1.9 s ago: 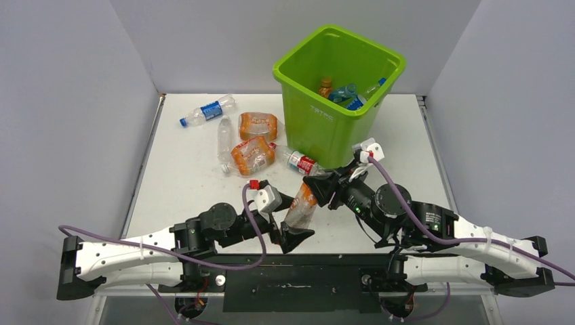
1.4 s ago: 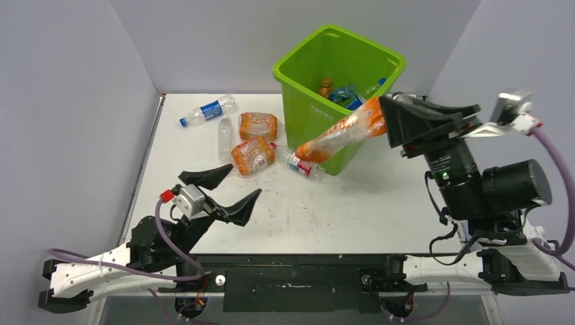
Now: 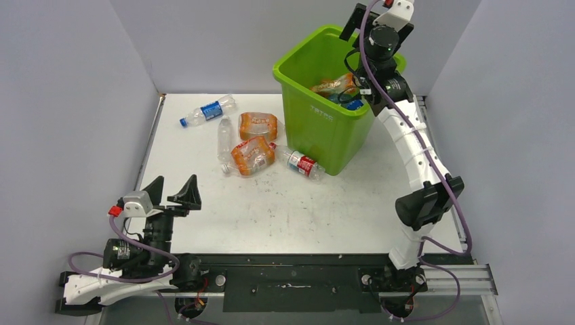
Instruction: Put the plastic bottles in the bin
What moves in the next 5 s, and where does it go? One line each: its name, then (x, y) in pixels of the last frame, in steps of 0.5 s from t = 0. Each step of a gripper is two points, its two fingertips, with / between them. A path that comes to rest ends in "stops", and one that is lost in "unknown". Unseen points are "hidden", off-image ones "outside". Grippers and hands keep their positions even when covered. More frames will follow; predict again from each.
blue-label Pepsi bottle: (208, 110) (208, 110) (208, 110) (208, 110) (208, 108) (203, 100) (190, 80) (188, 74) (244, 141) (266, 185) (266, 188)
robot's left gripper: (162, 175)/(194, 174) (182, 166)/(217, 164) (183, 136)/(200, 117) (200, 129)/(201, 106) (202, 116)/(201, 95) (205, 112)/(204, 99) (205, 110)/(205, 106) (174, 55)/(175, 50) (239, 134)/(244, 141) (264, 181)/(267, 189) (262, 183)/(265, 191)
robot's right gripper: (352, 19)/(384, 30) (335, 74)/(366, 78) (311, 153)/(332, 144) (314, 177)/(332, 164) (307, 179)/(326, 168) (305, 179)/(324, 169) (306, 179)/(326, 169) (311, 169)/(331, 156) (315, 141)/(335, 120) (283, 148)/(301, 125) (255, 179)/(275, 153)

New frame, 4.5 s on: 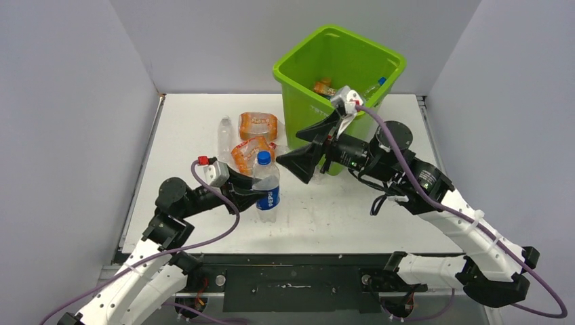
blue-label Pepsi bottle: (266, 186) (266, 188) (267, 190) (293, 158) (379, 58) (377, 54) (373, 69) (369, 84) stops
robot's left gripper: (265, 183)/(267, 190) (263, 184)/(266, 192) (264, 187)/(267, 195) (240, 167)/(259, 193) (201, 156)/(229, 162) (181, 162)/(210, 156) (177, 164)/(205, 157) (183, 164)/(212, 158) (217, 166)/(244, 166) (248, 177)/(268, 166) (228, 186)/(237, 164)
robot's right gripper: (277, 158)/(296, 133) (253, 177)/(274, 153) (253, 165)/(260, 159) (271, 130)/(281, 122) (403, 15)/(420, 20) (397, 24)/(407, 30) (365, 26)/(394, 42) (331, 65)/(362, 68) (314, 174)/(334, 166) (323, 183)/(346, 182) (326, 183)/(347, 184)

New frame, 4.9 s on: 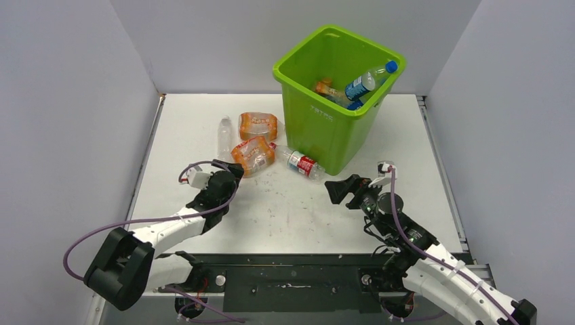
wide orange-label bottle: (251, 156) (251, 156) (253, 162) (266, 190) (278, 219) (285, 237) (285, 234) (286, 226) (287, 217) (280, 214) (272, 203)
robot's left gripper: (229, 185)/(239, 164) (229, 181)/(234, 162) (235, 170)/(236, 164) (232, 172)/(234, 168) (260, 182)/(263, 184) (274, 208)/(275, 213) (275, 206)/(276, 211) (271, 196)/(277, 219) (286, 209)/(287, 230) (286, 209)/(287, 215) (274, 190)/(278, 199)
robot's right gripper: (326, 183)/(347, 184) (328, 184)/(350, 185) (330, 184)/(352, 185) (329, 183)/(351, 181) (309, 190)/(326, 173) (288, 218)/(297, 197) (282, 220)/(287, 212) (293, 208)/(297, 202) (294, 198)/(298, 192) (289, 199)/(305, 178) (311, 189)/(329, 170)

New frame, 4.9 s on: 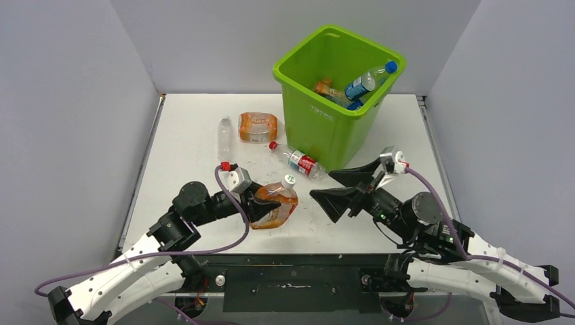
wide orange-label bottle: (273, 204) (266, 198) (260, 198) (260, 198) (258, 198) (294, 134) (327, 64) (327, 53) (333, 88) (338, 97) (338, 97)
robot's left gripper: (276, 193)/(280, 201) (267, 190)/(271, 200) (263, 189)/(268, 198) (264, 189)/(269, 199) (259, 183)/(271, 206) (241, 170)/(262, 197) (222, 162)/(250, 177) (208, 160)/(238, 169) stops
robot's right gripper: (309, 190)/(327, 172) (293, 184)/(313, 169) (272, 184)/(292, 170) (263, 190)/(277, 182) (264, 186)/(274, 180) (309, 123)/(322, 117) (369, 14)/(384, 18) (336, 21)/(347, 25) (338, 23)/(369, 36) (411, 49)/(439, 72) (386, 72)/(409, 93)

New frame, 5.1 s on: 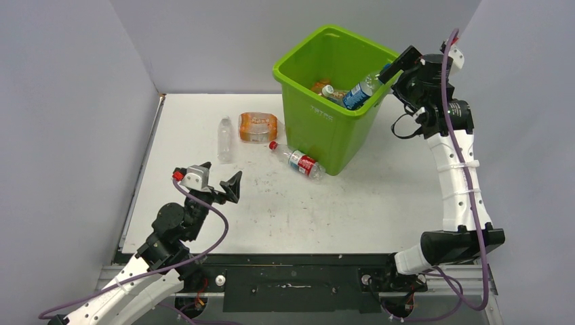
slim crushed orange-label bottle: (331, 92) (331, 93) (334, 95) (345, 99) (356, 103) (361, 105) stops
blue-label Pepsi bottle: (365, 89) (365, 89) (369, 92) (382, 98) (396, 103) (402, 106) (403, 105) (403, 108) (402, 112) stops
wide orange-label bottle: (338, 97) (338, 97) (343, 100) (357, 105) (371, 111) (377, 113) stops
green plastic bin: (337, 98) (337, 99) (341, 101) (355, 106) (369, 110) (375, 112) stops
red-label bottle with red cap: (298, 162) (297, 163) (295, 165) (293, 166) (292, 168) (294, 166) (296, 164) (294, 167) (290, 172) (290, 172) (292, 168)
robot's left gripper: (211, 162)/(240, 171) (210, 162)/(240, 170) (210, 162)/(240, 171) (210, 162)/(240, 171) (210, 162)/(240, 171) (211, 162)/(241, 171) (216, 163)/(246, 172) (263, 121)/(288, 132) (274, 114)/(293, 127) (288, 107)/(303, 123) (291, 109)/(305, 123)
robot's right gripper: (383, 73)/(405, 93) (376, 84)/(389, 97) (380, 86)/(388, 95) (401, 91)/(409, 99) (425, 102)/(432, 110) (431, 61)/(453, 89) (378, 73)/(395, 81) (347, 161)/(358, 148) (355, 187)/(363, 167) (353, 187)/(364, 168) (350, 185)/(362, 167)

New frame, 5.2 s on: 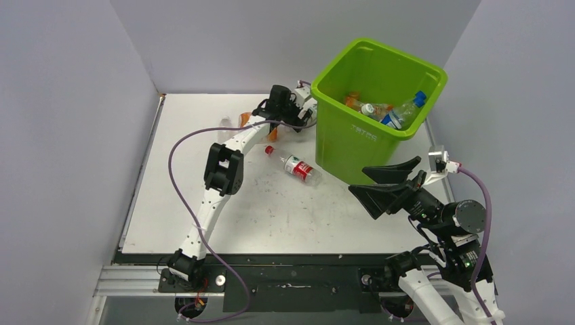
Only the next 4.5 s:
coffee bottle with green cap: (308, 112) (308, 112) (279, 80) (250, 47) (228, 41) (248, 133) (256, 167) (256, 171) (262, 171) (293, 143)
robot's left gripper: (291, 111)/(305, 124) (294, 116)/(303, 126) (294, 118)/(301, 125) (273, 64)/(285, 69) (216, 59)/(233, 67) (248, 160)/(257, 173) (245, 177)/(252, 192) (247, 179)/(254, 194) (250, 182)/(256, 197) (242, 172)/(257, 202)
robot's right gripper: (350, 184)/(363, 167) (350, 182)/(363, 166) (349, 180)/(363, 165) (351, 175)/(365, 161) (359, 142)/(373, 125) (322, 106)/(342, 95) (257, 179)/(281, 155) (250, 162)/(278, 141) (251, 158)/(264, 150) (286, 124)/(301, 116)

